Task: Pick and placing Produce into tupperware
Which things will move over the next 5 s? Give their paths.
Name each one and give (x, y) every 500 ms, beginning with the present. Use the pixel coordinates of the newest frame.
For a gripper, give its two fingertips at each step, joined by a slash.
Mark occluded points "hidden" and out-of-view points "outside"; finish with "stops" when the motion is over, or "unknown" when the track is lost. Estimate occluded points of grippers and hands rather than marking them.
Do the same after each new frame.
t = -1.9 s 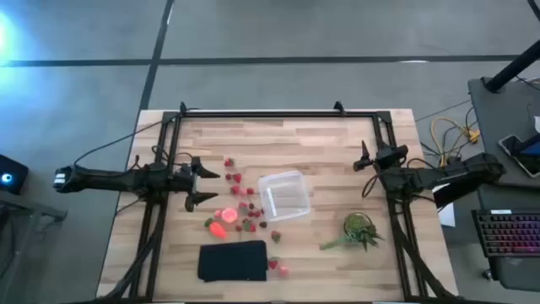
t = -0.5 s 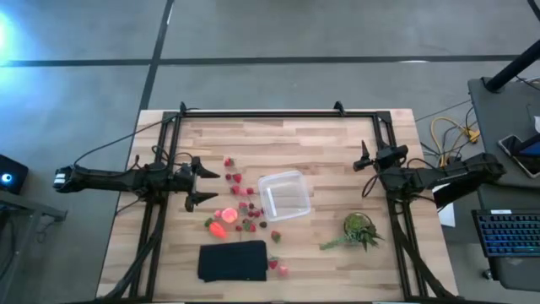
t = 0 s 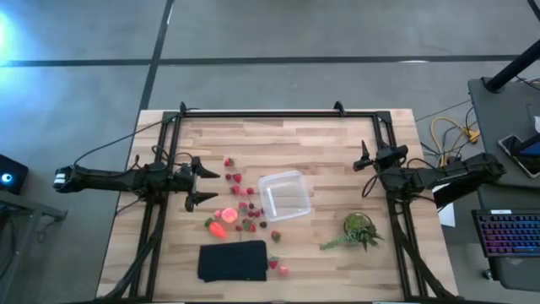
robot's right gripper: (362, 141)/(375, 137) (362, 141)/(375, 137) (362, 141)/(375, 137) (362, 141)/(375, 137) (361, 142)/(374, 137) (360, 142)/(373, 138) (358, 140)/(369, 136) (355, 141)/(357, 143) (355, 141)/(357, 143) (345, 154)/(343, 153) (341, 163)/(338, 160)

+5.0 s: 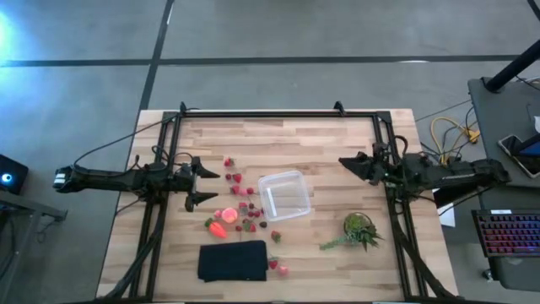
robot's right gripper: (341, 163)/(338, 160) (325, 187)/(329, 178) (311, 202)/(315, 191) (303, 219)/(306, 207) (306, 250)/(305, 236) (293, 271)/(292, 257) (285, 276)/(285, 262) (283, 272)/(284, 260) (284, 270)/(285, 262) (280, 245)/(282, 240) (289, 204)/(292, 199)

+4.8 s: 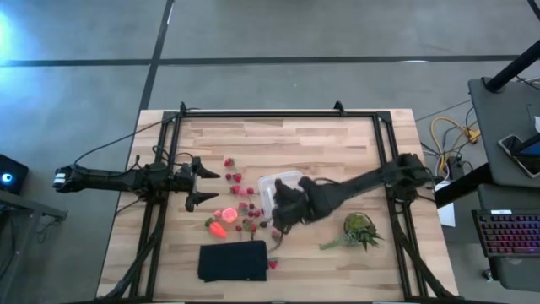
red strawberry: (273, 263) (273, 263) (273, 263) (273, 263) hidden hidden hidden hidden hidden (283, 188) (283, 188)
robot's right gripper: (284, 207)/(287, 202) (289, 204)/(296, 195) (281, 242)/(282, 226) (278, 271)/(279, 254) (270, 273)/(270, 257) (274, 266)/(275, 256) (271, 249)/(273, 238) (280, 201)/(283, 190) (278, 219)/(279, 202) (276, 242)/(280, 227) (274, 244)/(280, 230)

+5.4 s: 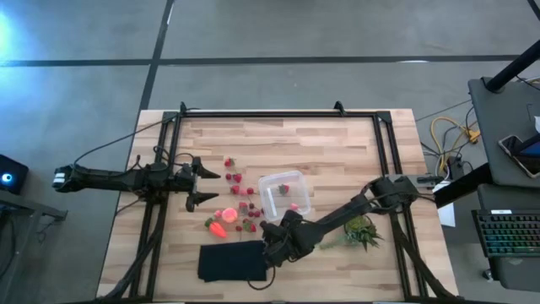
robot's left gripper: (221, 179)/(220, 195) (221, 179)/(220, 195) (221, 179)/(220, 195) (221, 179)/(220, 195) (221, 179)/(220, 195) (219, 172)/(215, 180) (217, 155)/(215, 163) (229, 150)/(233, 164) (232, 153)/(239, 166) (225, 164)/(231, 178) (215, 154)/(222, 168)
robot's right gripper: (273, 242)/(279, 228) (273, 239)/(278, 230) (271, 234)/(275, 228) (272, 204)/(279, 197) (263, 196)/(275, 184) (260, 201)/(272, 191) (290, 180)/(300, 167) (291, 183)/(297, 173) (317, 167)/(317, 161) (330, 182)/(326, 170) (333, 190)/(326, 179)

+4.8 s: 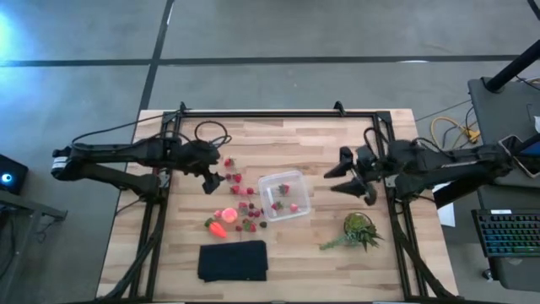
red strawberry: (229, 162) (229, 162) (229, 162) (229, 162) (229, 162) (229, 162) (229, 162) (229, 162) (229, 162) (229, 162) (240, 150)
robot's left gripper: (218, 162)/(225, 176) (207, 145)/(215, 158) (213, 147)/(219, 160) (231, 150)/(233, 165) (217, 158)/(223, 171) (223, 158)/(228, 170) (227, 154)/(233, 167) (228, 155)/(233, 168) (228, 158)/(233, 170) (228, 158)/(231, 166) (231, 156)/(234, 160)
robot's right gripper: (330, 188)/(324, 177) (320, 190)/(314, 180) (314, 187)/(308, 176) (313, 182)/(308, 172) (314, 165)/(311, 156) (329, 170)/(325, 160) (338, 169)/(333, 160) (332, 174)/(328, 166) stops

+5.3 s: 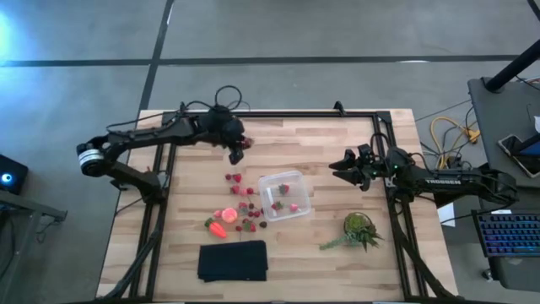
red strawberry: (247, 143) (265, 162) (283, 181) (286, 185) stops
robot's left gripper: (249, 142)/(251, 147) (270, 185)/(270, 191) (274, 188)/(275, 201) (262, 205)/(264, 221) (262, 219)/(267, 234) (262, 222)/(266, 235) (263, 218)/(267, 227) (263, 218)/(266, 226) (266, 221)/(268, 226) (271, 189)/(273, 193) (278, 189)/(284, 198)
robot's right gripper: (333, 172)/(329, 166) (334, 181)/(329, 175) (337, 189)/(331, 184) (340, 192)/(333, 188) (341, 194)/(334, 190) (341, 194)/(334, 190) (341, 195)/(334, 190) (341, 195)/(334, 190) (341, 195)/(334, 190) (340, 195)/(334, 190) (342, 200)/(335, 195)

